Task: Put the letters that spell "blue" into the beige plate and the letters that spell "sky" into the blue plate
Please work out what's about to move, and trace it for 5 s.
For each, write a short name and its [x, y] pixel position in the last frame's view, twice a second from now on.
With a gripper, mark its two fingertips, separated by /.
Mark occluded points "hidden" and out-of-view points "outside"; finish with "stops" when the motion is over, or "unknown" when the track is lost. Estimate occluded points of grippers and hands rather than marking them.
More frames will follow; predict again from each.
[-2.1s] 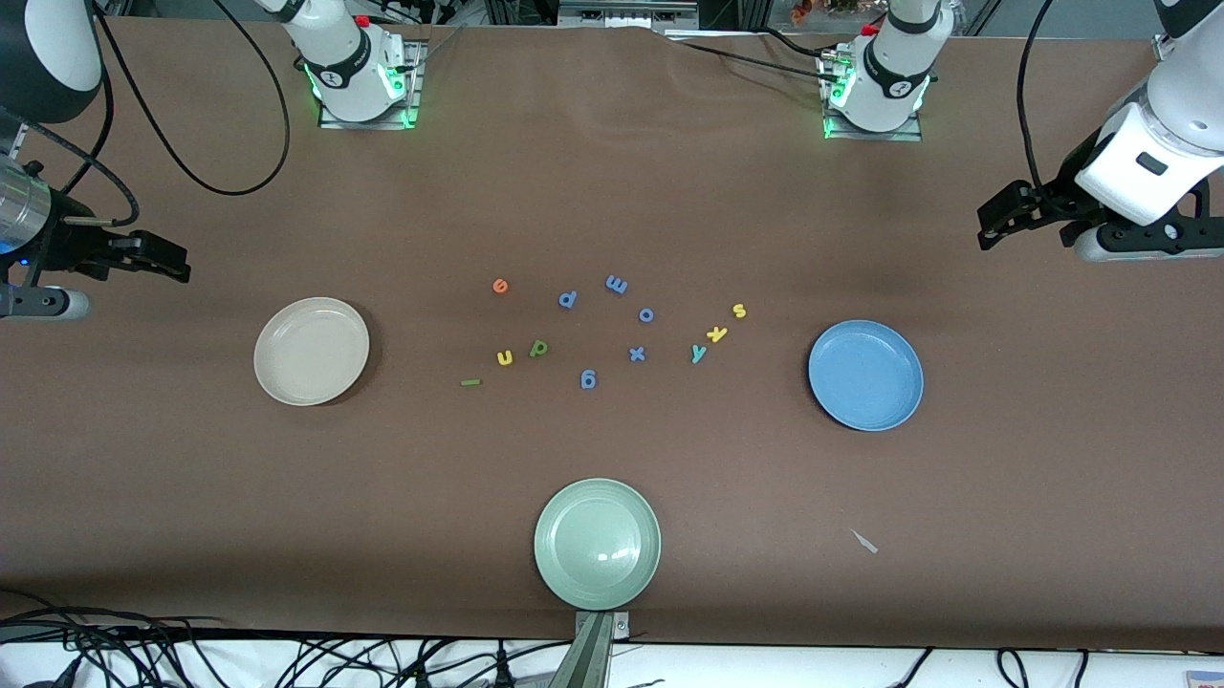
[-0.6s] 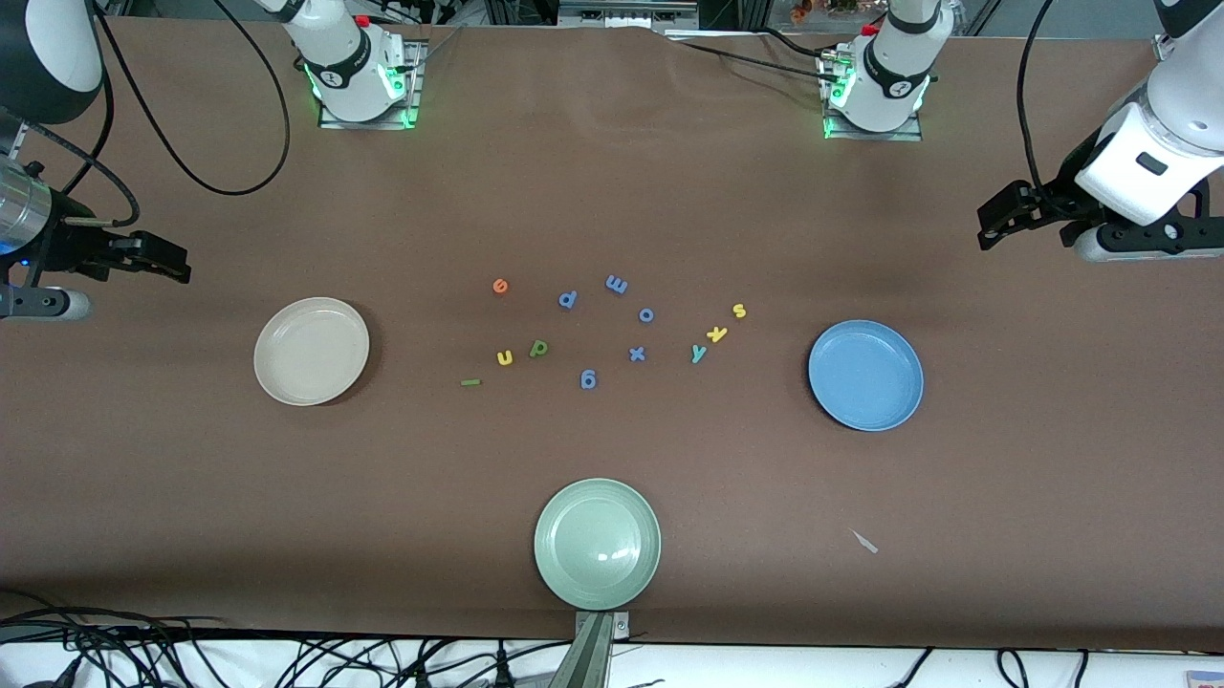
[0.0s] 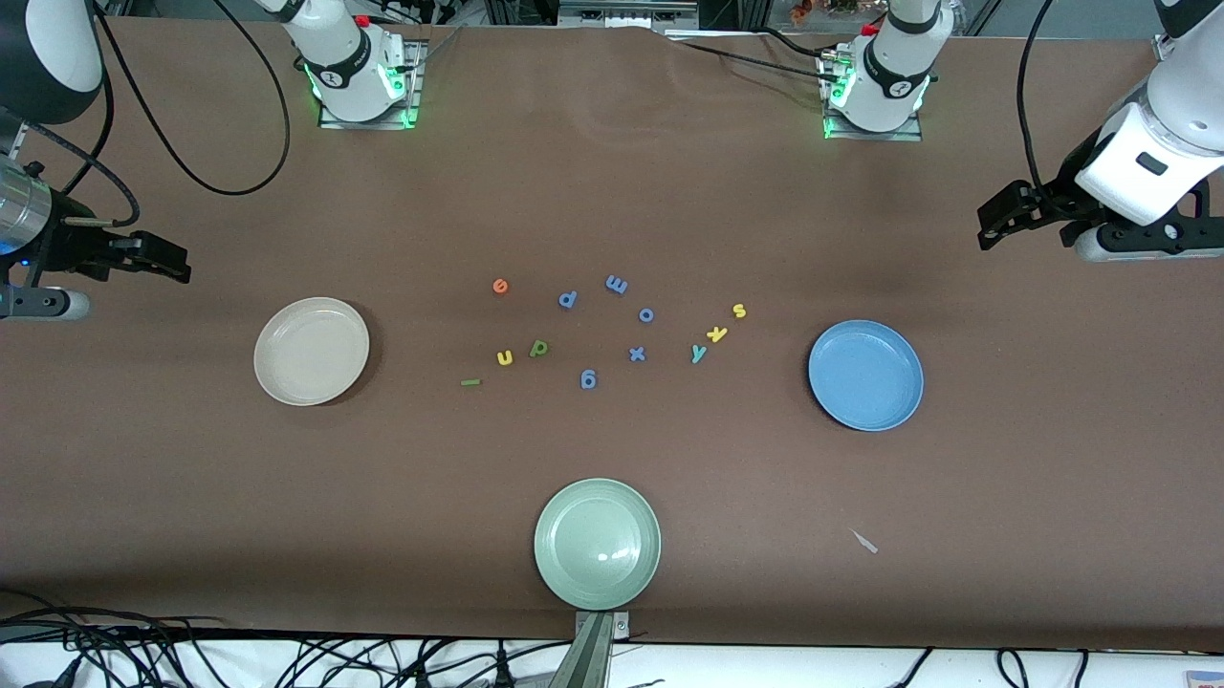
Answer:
robot's right gripper: [113, 275]/[186, 277] [113, 275]/[186, 277] [114, 275]/[187, 277] [114, 275]/[187, 277] [114, 275]/[187, 277] [114, 275]/[187, 277] [114, 275]/[187, 277] [115, 274]/[187, 276] [134, 278]/[206, 278] [254, 311]/[320, 300] [347, 347]/[405, 336]

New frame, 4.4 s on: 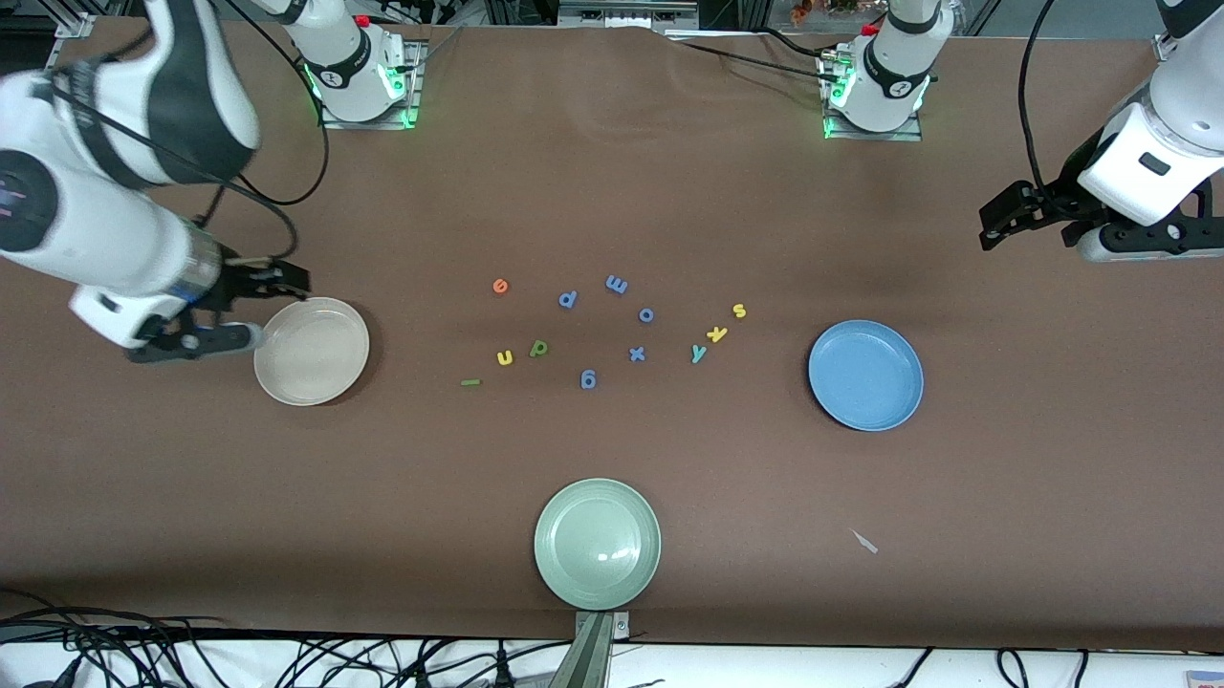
robot's left gripper: [985, 242]/[1060, 239] [978, 246]/[1052, 243] [857, 289]/[919, 295] [740, 289]/[792, 309] [716, 299]/[761, 324] [712, 309]/[752, 336] [704, 316]/[744, 343] [702, 317]/[742, 344] [704, 326]/[730, 344] [712, 334]/[723, 341] [753, 331]/[765, 338]
robot's right gripper: [236, 305]/[303, 296] [337, 344]/[397, 332] [419, 359]/[474, 356] [463, 352]/[513, 350] [470, 354]/[518, 352] [480, 357]/[518, 354] [493, 358]/[506, 357] [449, 365]/[463, 363] [352, 352]/[366, 347] [306, 350]/[324, 344] [347, 358]/[396, 348]

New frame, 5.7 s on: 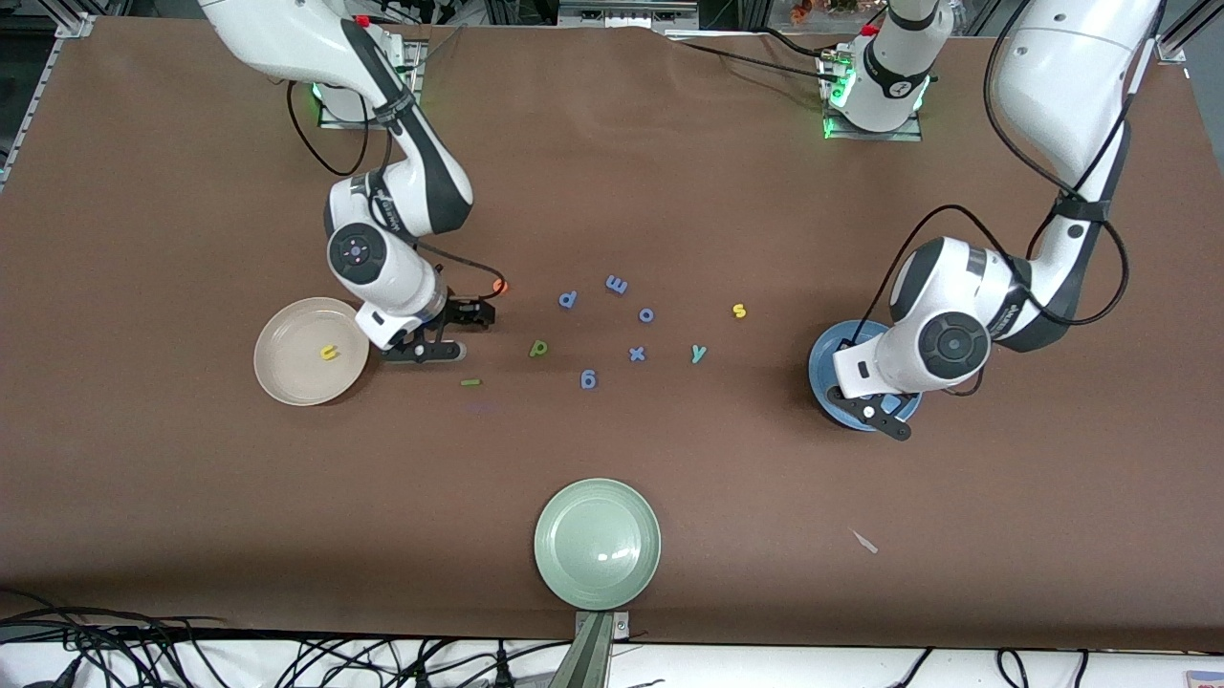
robot's left gripper: [856, 368]/[869, 375] [842, 363]/[874, 382] [835, 362]/[883, 389] [828, 365]/[878, 392] [805, 357]/[857, 378] [752, 332]/[802, 346] [703, 326]/[752, 342] [687, 328]/[735, 347] [677, 323]/[722, 345] [691, 335]/[722, 351] [691, 350]/[712, 360]
robot's right gripper: [435, 326]/[484, 324] [476, 288]/[523, 285] [476, 281]/[522, 275] [481, 282]/[516, 277] [490, 284]/[507, 281] [492, 289]/[503, 287] [472, 304]/[487, 302] [473, 303]/[511, 300] [480, 304]/[515, 300] stops

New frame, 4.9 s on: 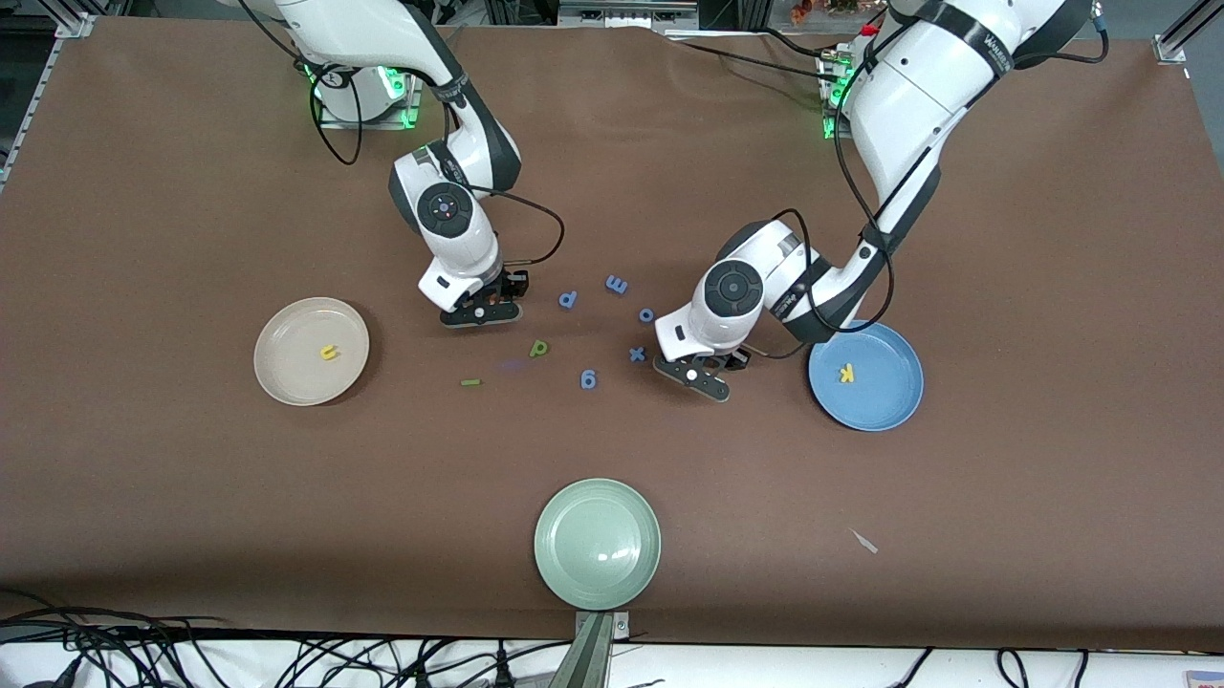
orange letter e: [497, 300] [497, 300] [497, 300] [497, 300] hidden hidden hidden [340, 371] stops
robot's left gripper: [691, 349]/[714, 361] [688, 347]/[709, 358] [696, 353]/[701, 356] [756, 362]/[761, 363] [847, 369]/[853, 371] [797, 348]/[836, 355] [736, 312]/[787, 309] [730, 298]/[775, 286] [717, 303]/[762, 293] [719, 310]/[760, 301] [737, 312]/[748, 309]
robot's right gripper: [484, 303]/[509, 301] [486, 303]/[508, 301] [489, 303]/[506, 301] [491, 304]/[505, 302] [437, 329]/[452, 326] [341, 362]/[357, 357] [322, 371]/[356, 358] [381, 379]/[427, 352] [434, 392]/[467, 354] [456, 395]/[481, 354] [467, 390]/[476, 373]

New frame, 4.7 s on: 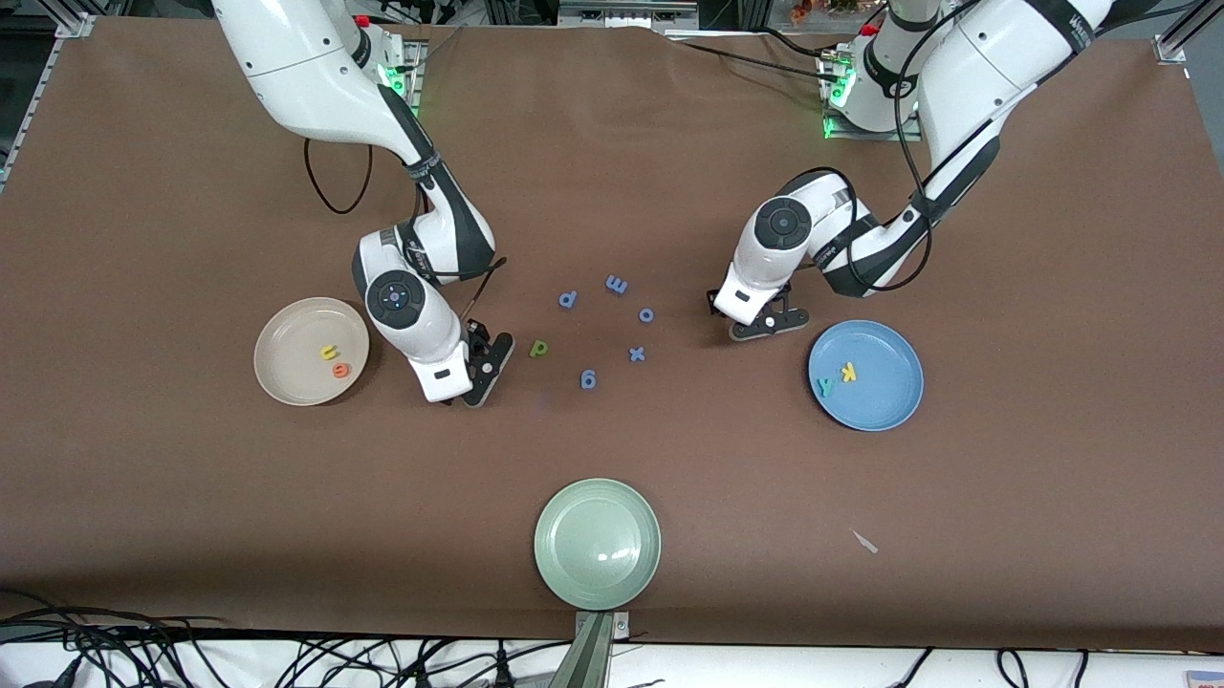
robot's left gripper: [723, 311]/[755, 304] [747, 313]/[758, 310] [785, 331]/[797, 328] [848, 351]/[860, 350] [858, 353]/[884, 354] [836, 342]/[894, 345] [864, 316]/[931, 318] [980, 277]/[1058, 277] [993, 264]/[1070, 263] stops
robot's right gripper: [460, 394]/[480, 359] [469, 389]/[475, 378] [454, 399]/[456, 395] [353, 397]/[357, 393] [319, 364]/[323, 360] [320, 371]/[354, 346] [388, 368]/[439, 357] [465, 352]/[515, 363] [515, 334]/[560, 354] [519, 339]/[558, 357] [528, 342]/[555, 354]

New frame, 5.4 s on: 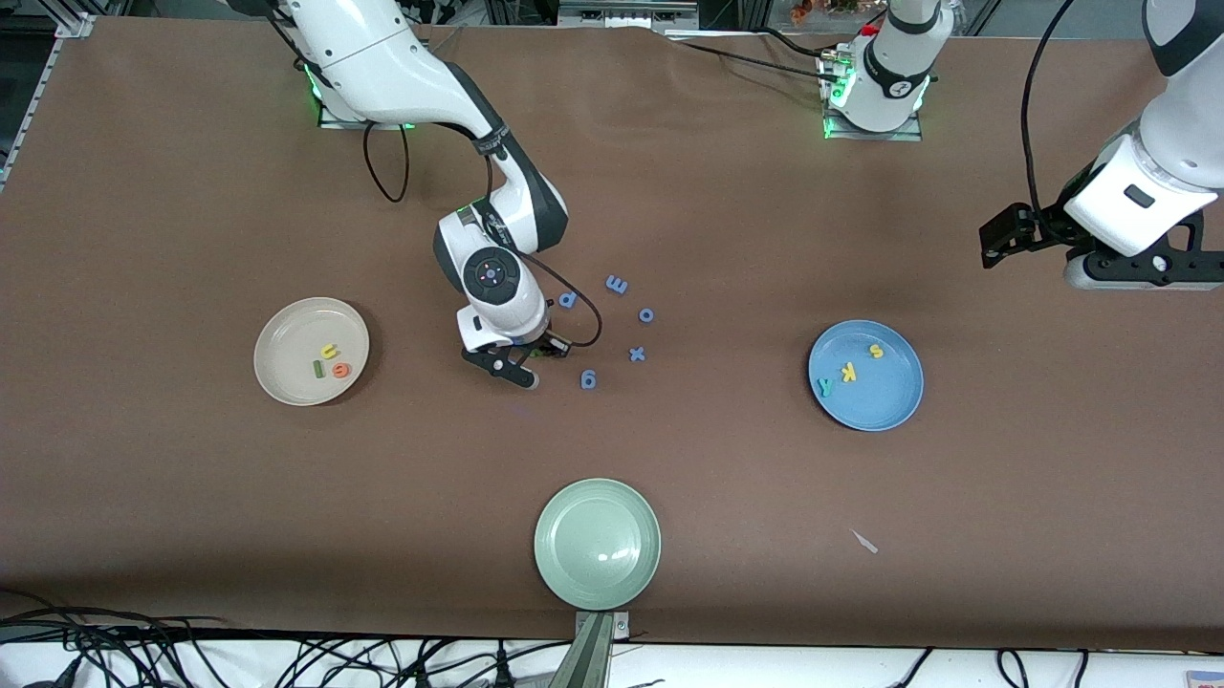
green letter b: [539, 348] [539, 348] hidden hidden hidden [350, 354] [350, 354] hidden hidden [350, 354] [350, 354]
robot's right gripper: [534, 344]/[549, 352] [534, 345]/[547, 351] [461, 344]/[476, 346] [356, 352]/[372, 350] [323, 347]/[339, 343] [301, 343]/[353, 332] [301, 324]/[360, 314] [287, 315]/[351, 300] [153, 263]/[228, 256] [139, 250]/[214, 245] [144, 252]/[218, 247]

